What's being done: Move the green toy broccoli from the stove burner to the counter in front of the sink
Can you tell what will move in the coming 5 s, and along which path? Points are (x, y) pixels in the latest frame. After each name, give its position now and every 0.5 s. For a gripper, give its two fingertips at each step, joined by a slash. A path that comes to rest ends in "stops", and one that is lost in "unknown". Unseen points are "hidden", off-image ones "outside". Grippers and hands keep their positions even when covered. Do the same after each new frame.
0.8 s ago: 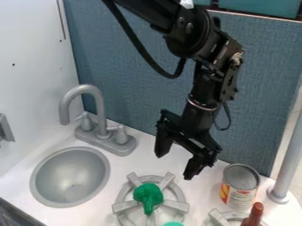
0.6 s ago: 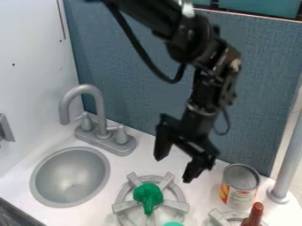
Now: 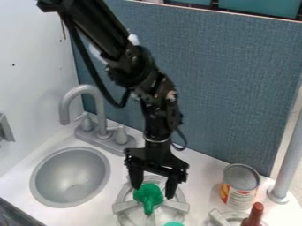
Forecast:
green toy broccoli: (148, 197) (148, 197) (148, 197) (148, 197) (150, 196) (151, 192) (141, 188) (112, 201) (83, 217) (87, 213) (89, 212)
black robot gripper: (136, 189)/(169, 198) (133, 201)/(166, 204) (128, 215)/(161, 216) (126, 221)/(159, 222) (134, 218)/(159, 220) (144, 214)/(161, 215) (137, 211)/(154, 209) (113, 223)/(129, 217) (84, 224)/(101, 224) (92, 224)/(109, 222) (110, 214)/(135, 218)

